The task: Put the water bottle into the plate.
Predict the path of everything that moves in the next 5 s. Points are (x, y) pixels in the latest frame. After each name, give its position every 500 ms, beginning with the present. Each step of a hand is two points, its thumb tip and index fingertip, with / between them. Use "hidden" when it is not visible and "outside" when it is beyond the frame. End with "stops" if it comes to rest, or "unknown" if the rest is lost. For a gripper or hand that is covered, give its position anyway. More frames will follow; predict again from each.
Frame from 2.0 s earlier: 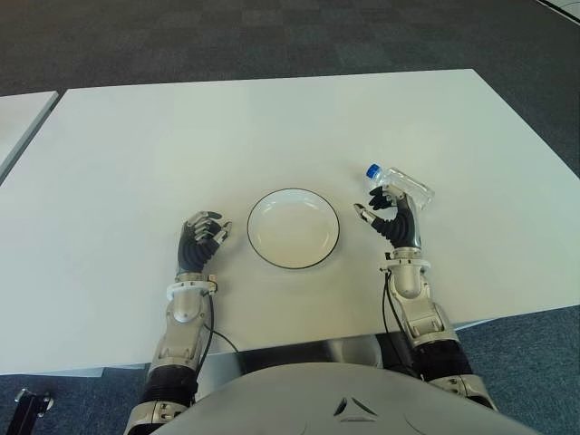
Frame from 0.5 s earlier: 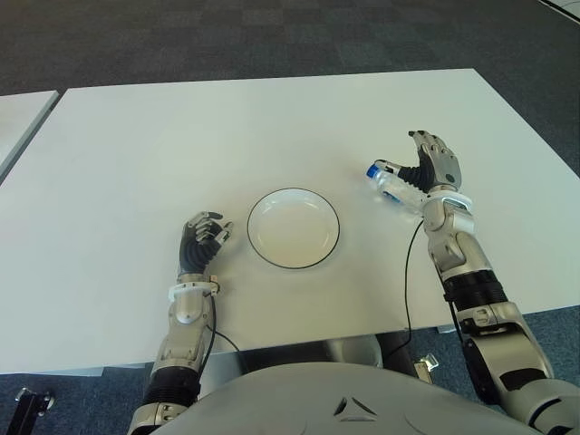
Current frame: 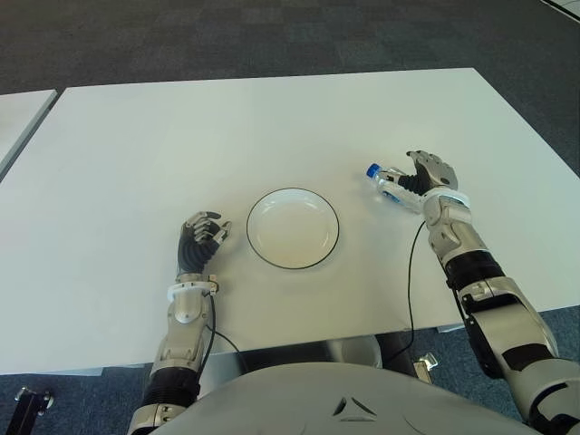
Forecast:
clear water bottle with blue cap: (401, 187) (398, 185) (393, 184) (392, 185) (390, 185) (390, 183) (391, 179) (391, 174) (391, 167) (384, 168) (374, 160)
right robot hand: (377, 174)/(407, 153) (373, 183)/(402, 162) (368, 184)/(397, 164) (367, 190)/(395, 167) (368, 197)/(393, 167) (368, 193)/(396, 168) (370, 189)/(399, 167) (370, 182)/(398, 165) (369, 169)/(392, 164) (365, 166)/(384, 164) (355, 163)/(378, 157)

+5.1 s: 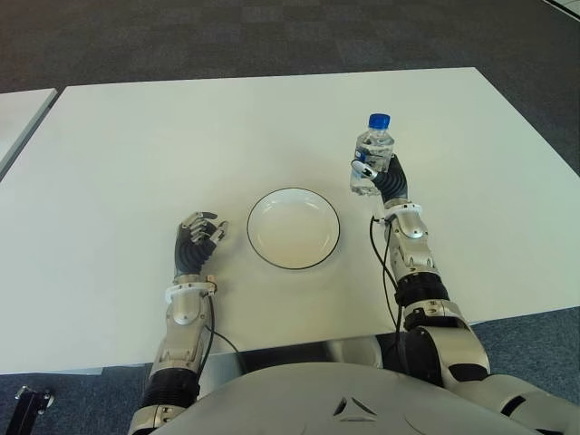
clear water bottle with blue cap: (372, 158) (354, 158) (331, 179) (307, 199) (294, 227) (295, 230) (294, 232) stops
right robot hand: (353, 162)/(377, 156) (334, 173)/(362, 151) (315, 203)/(334, 166) (296, 232)/(306, 180) (293, 258)/(294, 207) (295, 260)/(294, 211) (295, 261)/(292, 213) (290, 257)/(280, 204) (278, 253)/(274, 202) stops

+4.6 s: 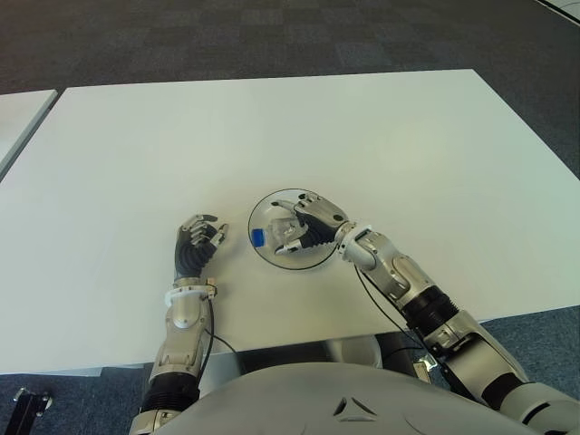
clear water bottle with blue cap: (291, 232) (289, 234) (290, 234) (291, 234) (292, 229) (293, 224) (293, 221) stops
right robot hand: (275, 252)/(271, 203) (275, 256)/(269, 201) (275, 251)/(272, 193) (275, 243)/(275, 183) (275, 242)/(276, 182) (277, 238)/(283, 176) (290, 223)/(314, 159) (314, 205)/(358, 149) (337, 196)/(384, 154) (348, 199)/(381, 167) (350, 202)/(377, 174)

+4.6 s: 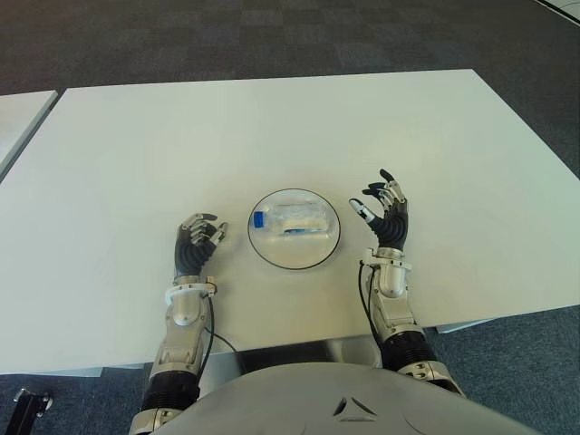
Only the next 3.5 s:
right robot hand: (350, 200)/(381, 169) (349, 202)/(376, 176) (349, 204)/(371, 182) (348, 207)/(364, 188) (341, 215)/(352, 196) (337, 221)/(342, 202) stops

